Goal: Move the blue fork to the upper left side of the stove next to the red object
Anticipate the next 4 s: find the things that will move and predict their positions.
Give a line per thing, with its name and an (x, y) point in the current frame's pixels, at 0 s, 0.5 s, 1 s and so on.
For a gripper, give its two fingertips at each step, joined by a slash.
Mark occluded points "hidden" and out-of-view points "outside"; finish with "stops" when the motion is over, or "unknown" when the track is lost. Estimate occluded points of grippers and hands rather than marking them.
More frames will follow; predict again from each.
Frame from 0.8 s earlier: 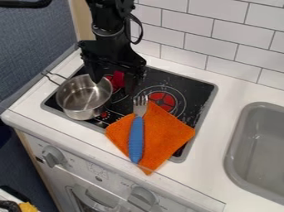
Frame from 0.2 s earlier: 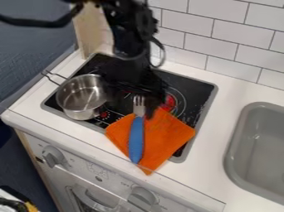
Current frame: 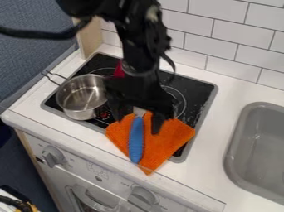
blue-handled fork: (138, 131) (137, 131) (133, 129) (131, 128) (115, 102) (96, 70) (75, 51) (92, 56) (99, 59)
black robot gripper: (118, 120)/(155, 133) (111, 138)/(147, 149) (115, 144)/(140, 152) (118, 145)/(137, 151) (101, 117)/(119, 123) (80, 82)/(96, 87) (58, 62)/(72, 66) (74, 64)/(88, 70) (81, 68)/(95, 73)

